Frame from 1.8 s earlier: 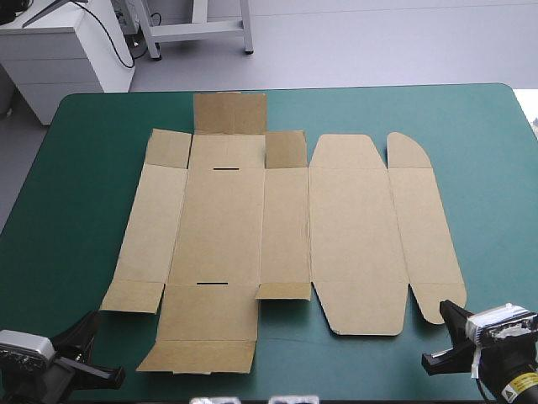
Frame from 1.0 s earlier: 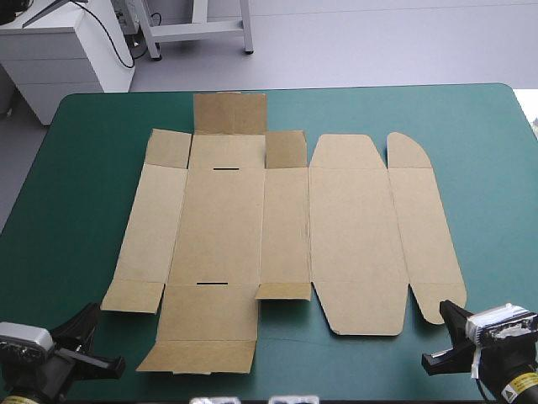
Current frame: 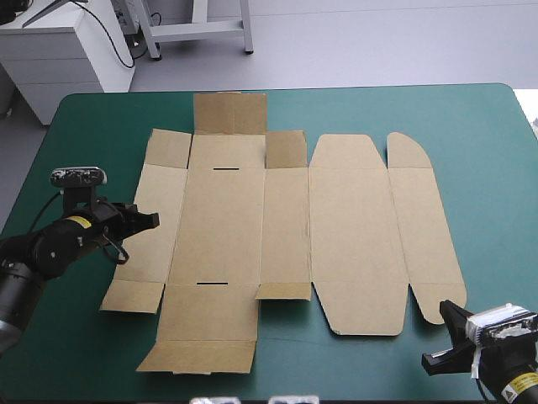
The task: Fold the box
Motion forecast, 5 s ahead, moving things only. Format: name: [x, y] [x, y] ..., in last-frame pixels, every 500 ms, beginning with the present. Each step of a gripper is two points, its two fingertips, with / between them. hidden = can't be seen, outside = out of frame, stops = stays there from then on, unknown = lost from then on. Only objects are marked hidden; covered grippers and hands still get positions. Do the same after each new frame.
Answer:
brown cardboard box: [277, 233] [277, 233] [277, 233] [277, 233] [278, 233] [297, 228] [307, 227] [309, 226] [314, 221] [291, 216] [270, 234]
left gripper: [126, 206]/[132, 210] [110, 203]/[110, 199] [112, 234]/[112, 228] [121, 246]/[132, 234] [131, 257]/[153, 238] [155, 255]/[177, 235] [166, 264]/[187, 243] [176, 270]/[194, 251] [190, 255]/[199, 246] [166, 233]/[171, 228] [175, 195]/[177, 197]

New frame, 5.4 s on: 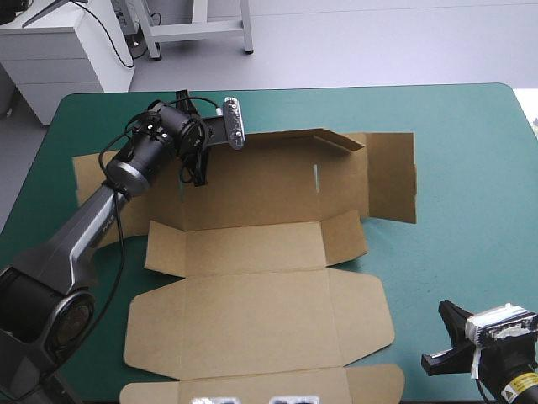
brown cardboard box: [256, 259] [271, 257] [273, 262] [276, 267] [276, 267] [276, 268] [276, 268] [275, 270] stops
left gripper: [202, 156]/[200, 164] [222, 154]/[222, 162] [220, 152]/[220, 159] [219, 164]/[219, 170] stops
right gripper: [441, 304]/[447, 301] [441, 304]/[447, 301] [441, 304]/[447, 301] [438, 292]/[444, 289] [420, 226]/[426, 222] [401, 164]/[405, 160] [394, 150]/[398, 147] [398, 161]/[402, 158] [399, 169]/[401, 164] [402, 167]/[403, 162] [409, 164]/[410, 158]

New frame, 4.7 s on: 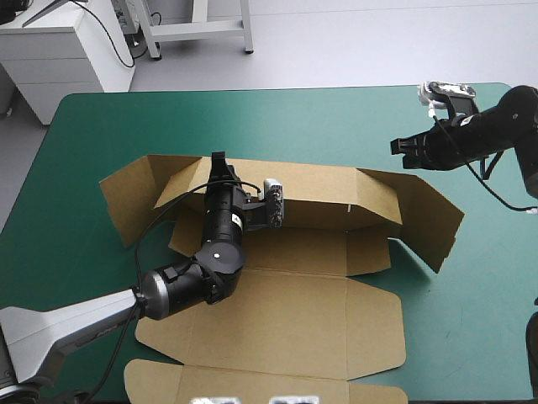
brown cardboard box: [272, 273] [272, 271] [266, 261] [261, 253] [265, 255] [265, 256] [260, 258] stops
left gripper: [219, 167]/[219, 173] [220, 164]/[220, 171] [220, 149]/[220, 156] [217, 140]/[217, 146] [215, 144]/[215, 150] stops
right gripper: [403, 166]/[404, 161] [411, 163]/[412, 157] [413, 163]/[414, 157] [416, 156]/[417, 151] [398, 150]/[400, 145] [402, 174]/[403, 168] [386, 187]/[387, 181] [364, 196]/[365, 190] [352, 231]/[353, 225] [341, 242]/[342, 236] [338, 243]/[339, 237]

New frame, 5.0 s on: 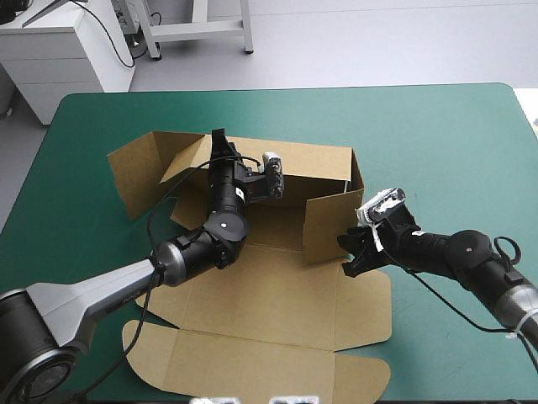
right gripper: [338, 242]/[340, 237] [335, 249]/[336, 244] [350, 245]/[351, 239] [365, 186]/[368, 180] [378, 145]/[382, 140] [386, 157]/[388, 152] [379, 177]/[386, 168] [366, 200]/[379, 185] [352, 222]/[372, 201] [333, 229]/[351, 212] [326, 224]/[350, 206]

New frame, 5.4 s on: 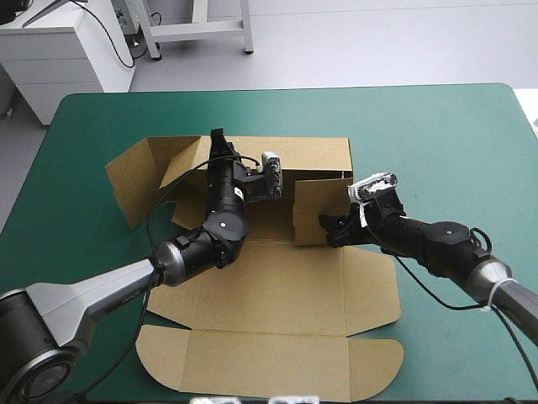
brown cardboard box: [260, 257] [260, 257] [263, 257] [267, 257] [269, 258] [271, 258] [277, 245] [285, 227] [285, 227] [285, 225] [286, 220]
left gripper: [218, 144]/[218, 151] [219, 144]/[219, 151] [220, 144]/[220, 151] [221, 143]/[221, 150] [225, 143]/[225, 150] [233, 138]/[233, 157] [241, 135]/[241, 168] [244, 140]/[243, 172] [229, 149]/[232, 171] [203, 146]/[206, 159] [161, 131]/[160, 136]
right gripper: [319, 219]/[350, 200] [319, 220]/[351, 200] [326, 212]/[355, 195] [320, 198]/[350, 185] [327, 191]/[346, 183] [333, 186]/[343, 182] [339, 174]/[347, 171] [346, 157]/[353, 155] stops

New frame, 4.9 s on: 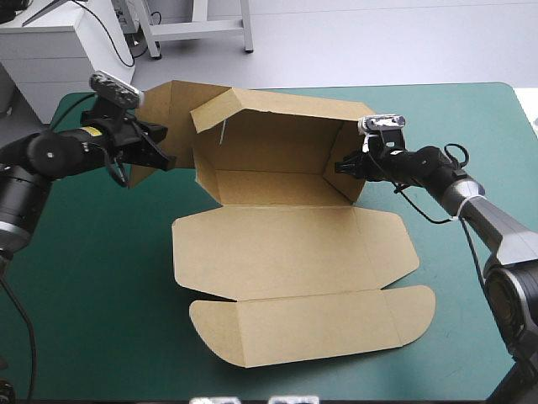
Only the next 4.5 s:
brown cardboard box: [285, 220] [294, 225] [303, 231] [301, 240] [296, 248] [294, 244] [300, 238] stops
left gripper: [166, 129]/[164, 135] [129, 148]/[128, 149] [93, 167]/[92, 163] [89, 169]/[88, 164] [91, 168]/[89, 163] stops
right gripper: [346, 159]/[351, 157] [354, 161]/[359, 158] [362, 162]/[367, 160] [363, 173]/[368, 171] [362, 185]/[368, 184] [362, 182]/[368, 182] [355, 169]/[371, 167] [351, 152]/[376, 150] [352, 168]/[381, 167] [361, 188]/[379, 188]

